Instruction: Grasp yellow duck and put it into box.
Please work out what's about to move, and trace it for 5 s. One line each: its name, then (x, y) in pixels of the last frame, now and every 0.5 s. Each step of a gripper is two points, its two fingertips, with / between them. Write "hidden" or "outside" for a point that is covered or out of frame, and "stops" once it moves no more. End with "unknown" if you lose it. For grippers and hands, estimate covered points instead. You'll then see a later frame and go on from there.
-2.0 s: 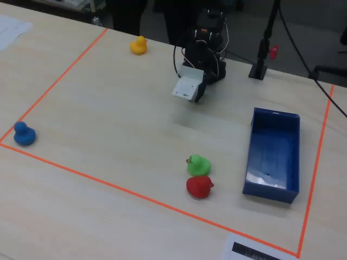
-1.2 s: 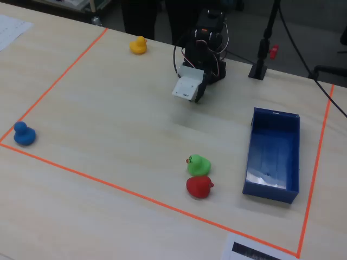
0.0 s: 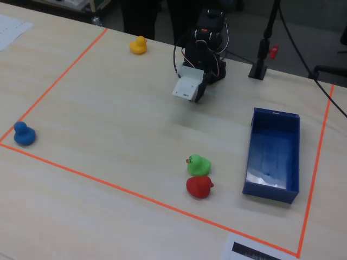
yellow rubber duck: (138, 46) (138, 46) (138, 46) (138, 46) (138, 46) (138, 46) (138, 46) (138, 46) (141, 46) (146, 45) (150, 45)
gripper: (192, 103)/(194, 103) (192, 103)/(194, 103) (192, 103)/(194, 103) (187, 107)/(187, 107) (118, 79)/(118, 79) (85, 14)/(85, 14) (127, 14)/(122, 16) (136, 30)/(127, 36) (143, 38)/(136, 47) (141, 42)/(133, 51) (153, 38)/(145, 47)

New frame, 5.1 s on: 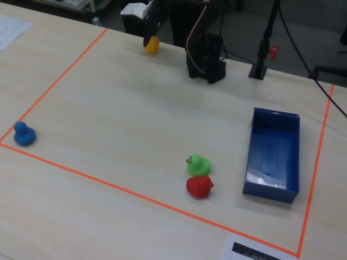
yellow rubber duck: (151, 45) (149, 45) (150, 45) (152, 42) (141, 46) (191, 76) (249, 98) hidden hidden hidden (266, 139)
gripper: (153, 37)/(145, 46) (155, 37)/(147, 46) (152, 39)/(144, 46) (152, 39)/(151, 40) (130, 42)/(130, 43) (190, 74)/(192, 75) (252, 104)/(255, 105) (266, 131)/(269, 131) (257, 140)/(273, 143) (173, 92)/(173, 92) (192, 101)/(192, 101)

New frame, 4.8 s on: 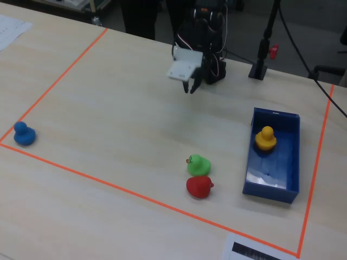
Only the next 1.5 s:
gripper: (187, 95)/(187, 95) (193, 103)/(193, 103) stops

